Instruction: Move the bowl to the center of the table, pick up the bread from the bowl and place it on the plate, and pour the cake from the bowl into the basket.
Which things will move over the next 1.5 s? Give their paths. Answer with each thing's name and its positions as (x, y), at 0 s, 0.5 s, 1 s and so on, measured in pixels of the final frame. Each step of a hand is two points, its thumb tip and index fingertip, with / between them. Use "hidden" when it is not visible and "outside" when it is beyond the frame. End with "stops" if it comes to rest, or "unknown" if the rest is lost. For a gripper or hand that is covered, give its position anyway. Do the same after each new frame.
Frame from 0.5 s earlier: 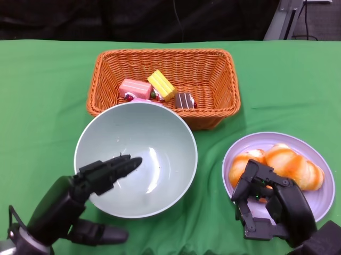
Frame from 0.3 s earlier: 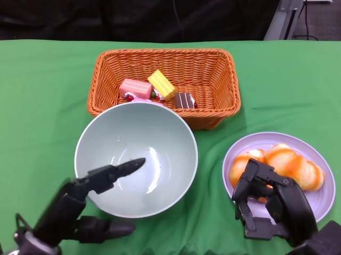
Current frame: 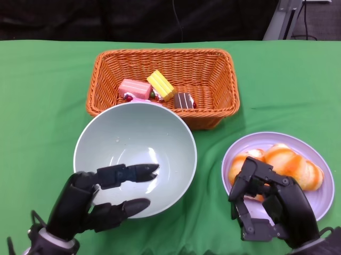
left black robot hand: (150, 202)/(159, 166) (152, 211)/(160, 216) (154, 233)/(155, 240) (156, 246)/(152, 254)
right black robot hand: (237, 200)/(231, 200) (223, 227)/(218, 227) (215, 244)/(210, 244) (210, 254)/(205, 254)

